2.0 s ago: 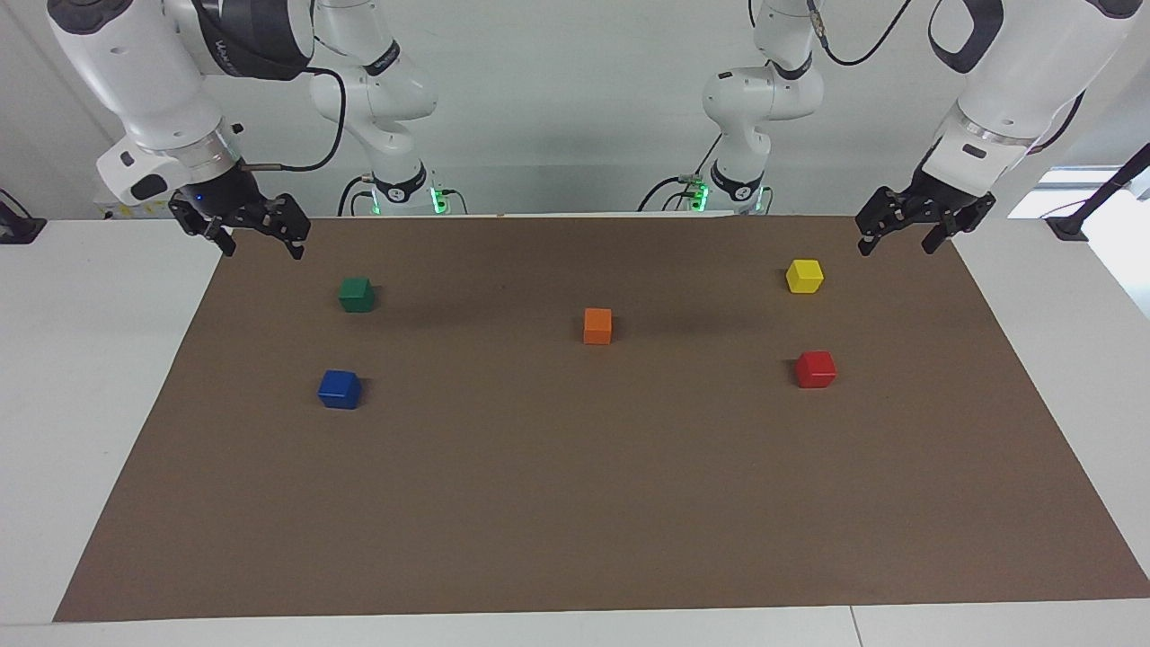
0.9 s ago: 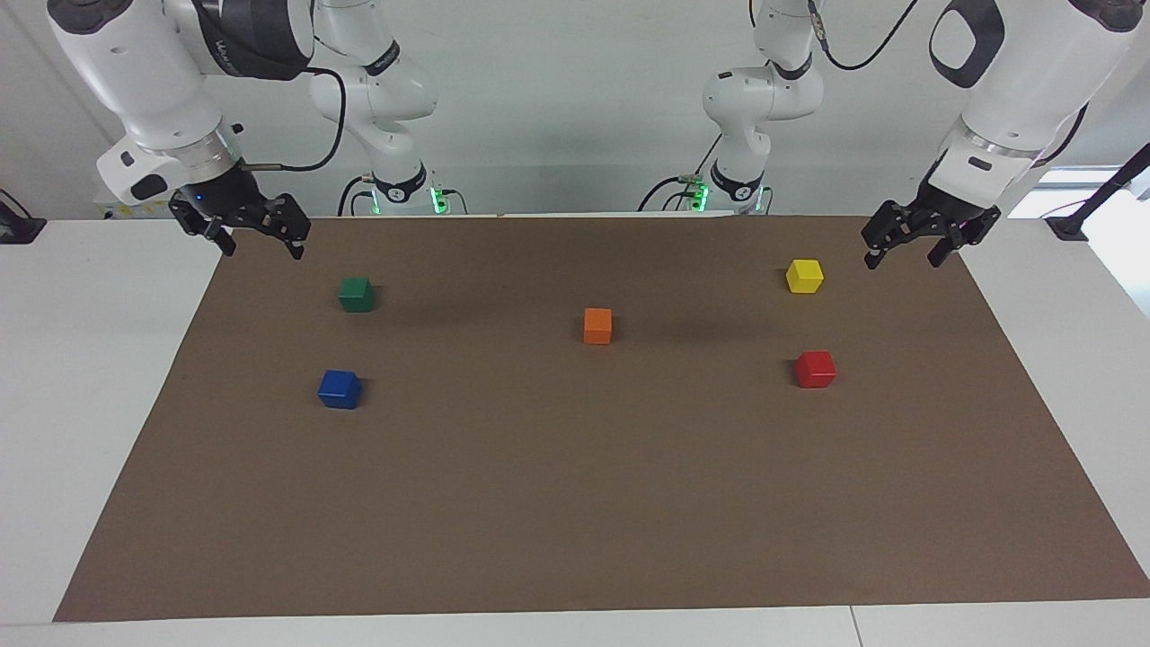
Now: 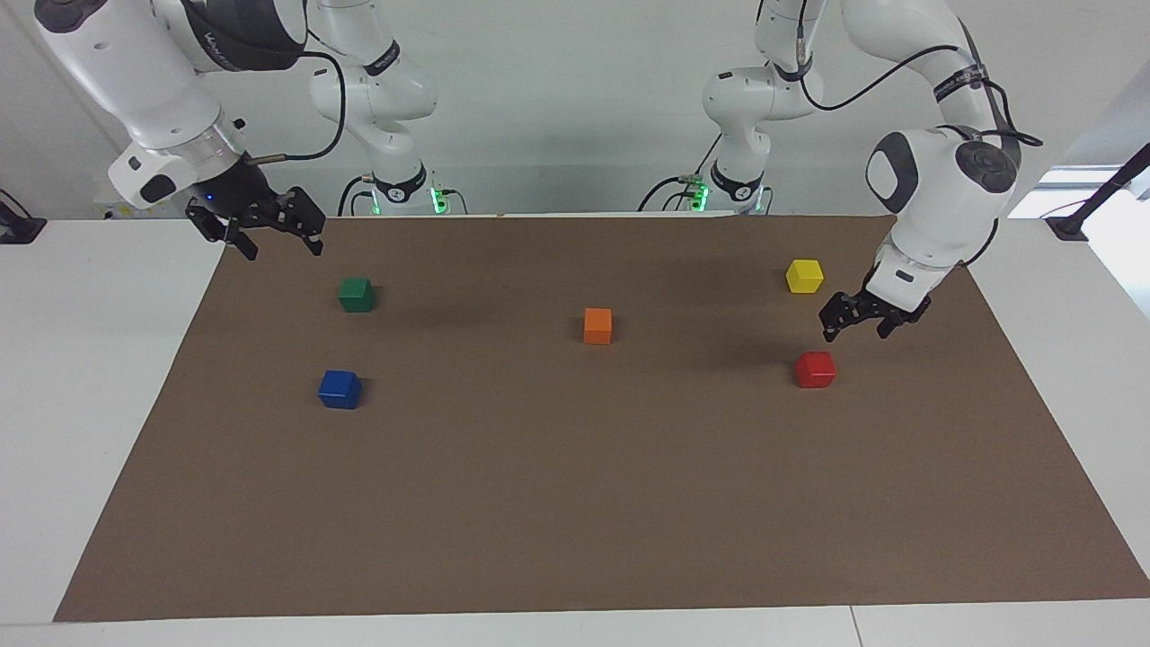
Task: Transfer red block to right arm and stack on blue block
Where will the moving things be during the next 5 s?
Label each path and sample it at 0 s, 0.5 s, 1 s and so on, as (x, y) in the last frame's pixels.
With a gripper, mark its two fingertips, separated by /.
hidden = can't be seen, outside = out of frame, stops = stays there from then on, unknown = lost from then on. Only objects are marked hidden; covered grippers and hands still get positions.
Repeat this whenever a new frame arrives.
red block: (816, 368) (816, 368) (816, 368) (816, 368) (831, 353) (797, 303) (736, 243) (674, 229) (617, 234) (599, 242) (587, 247)
robot's left gripper: (830, 338)/(880, 334) (814, 357)/(861, 353) (798, 364)/(844, 361) (784, 373)/(822, 370) (816, 359)/(839, 353) (784, 308)/(793, 293) (724, 256)/(722, 234) (665, 245)/(663, 220) (609, 254)/(601, 227) (591, 263)/(580, 236) (583, 269)/(572, 243)
robot's right gripper: (256, 254)/(316, 250) (299, 267)/(348, 244) (372, 287)/(388, 246) (431, 265)/(420, 217) (470, 266)/(438, 229) (507, 261)/(477, 226) (525, 269)/(495, 235) (546, 272)/(516, 239) (572, 269)/(543, 236) (582, 270)/(554, 237) (597, 270)/(571, 236)

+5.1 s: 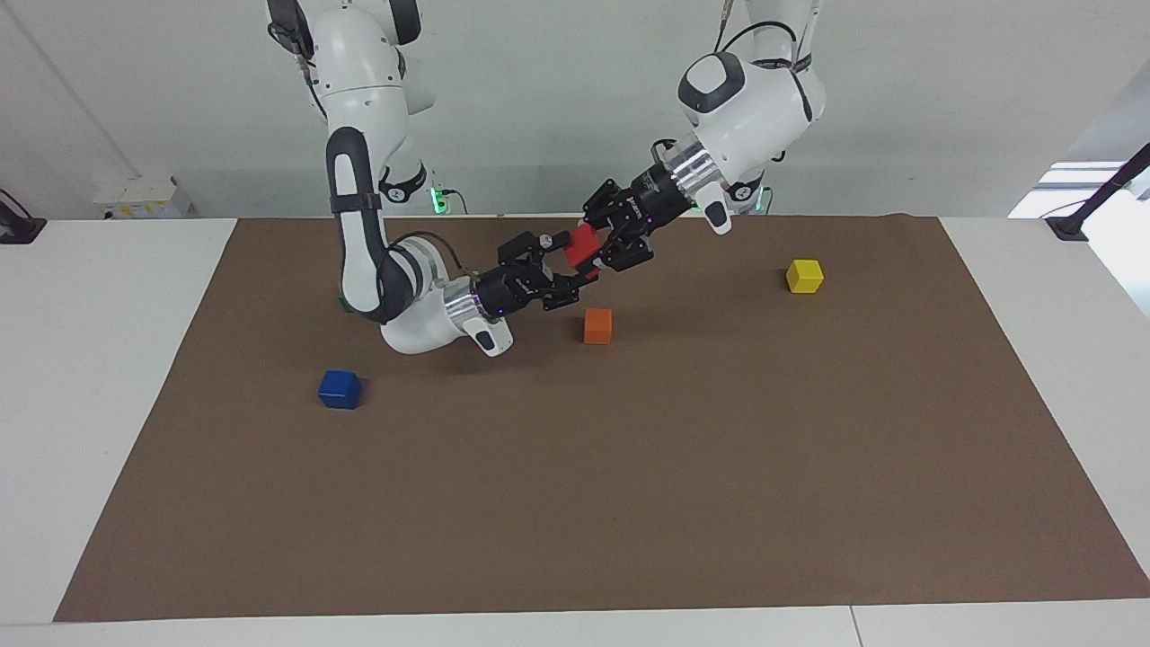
red block: (584, 248) (583, 251) (586, 256) (586, 260) (589, 267) (591, 271) (588, 281) (553, 287) (463, 303) (358, 326) (310, 352)
robot's left gripper: (580, 269)/(569, 244) (579, 272)/(568, 247) (583, 278)/(572, 253) (583, 278)/(572, 253) (595, 276)/(575, 234) (667, 293)/(642, 248) (761, 282)/(753, 250) (798, 264)/(838, 258) (841, 259)/(896, 257) (846, 249)/(902, 248) (848, 251)/(905, 250)
robot's right gripper: (597, 270)/(571, 236) (606, 272)/(582, 238) (607, 266)/(591, 244) (607, 266)/(591, 244) (610, 272)/(596, 251) (610, 276)/(597, 255) (608, 290)/(598, 270) (576, 299)/(576, 279) (471, 312)/(481, 296) (336, 337)/(365, 335) (300, 363)/(332, 367)

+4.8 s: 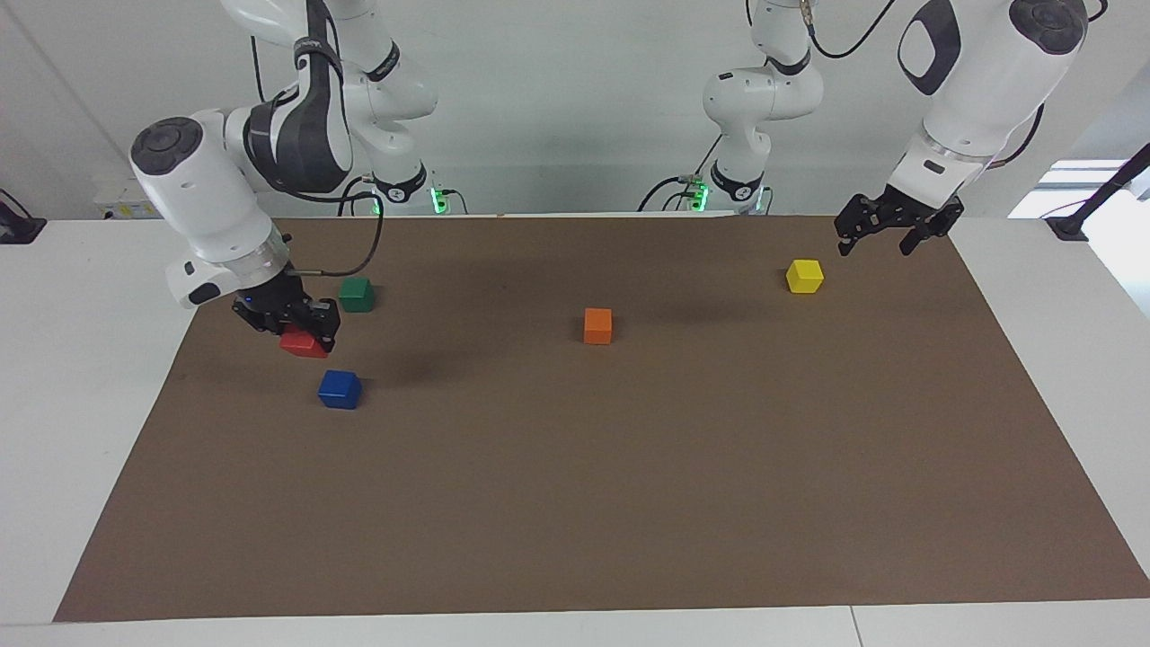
red block: (304, 336) (317, 368) (322, 377) stops
robot's right gripper: (297, 343)/(329, 346) (307, 376)/(338, 381) (312, 383)/(341, 388) (311, 385)/(340, 390) (315, 383)/(343, 389) (316, 383)/(344, 387) (311, 380)/(349, 385) stops

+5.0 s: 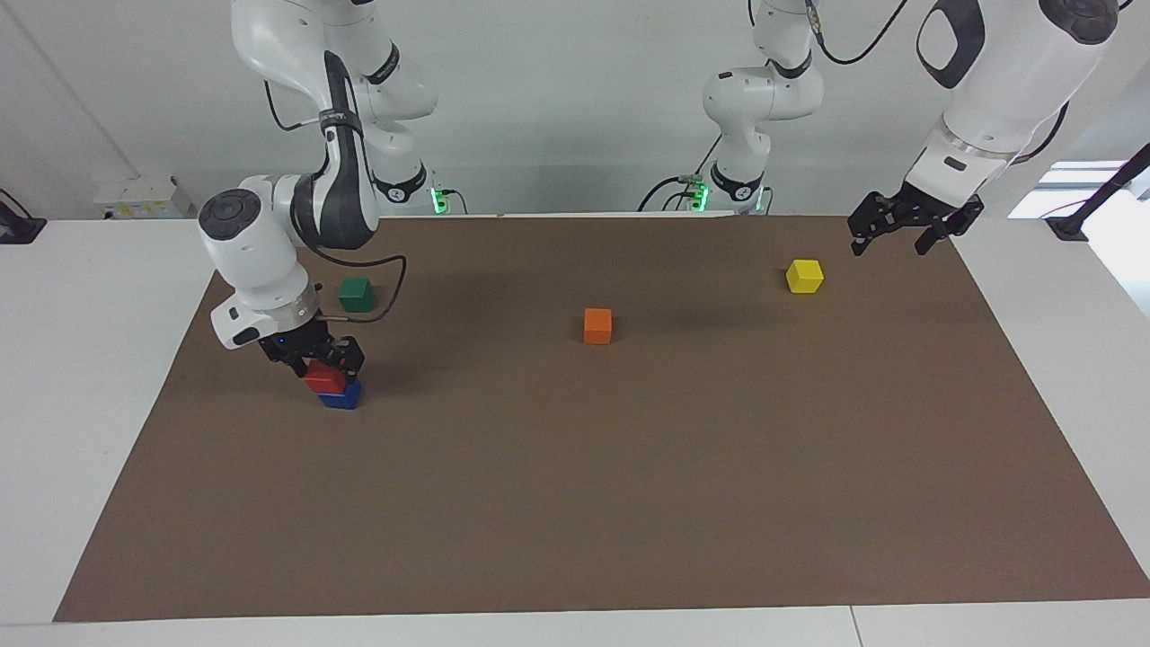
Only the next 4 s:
robot's right gripper: (304, 373)/(350, 379) (276, 346)/(332, 353) (255, 286)/(316, 291) (249, 235)/(312, 236) (242, 238)/(305, 242) (239, 238)/(303, 243) (241, 236)/(304, 241) stops

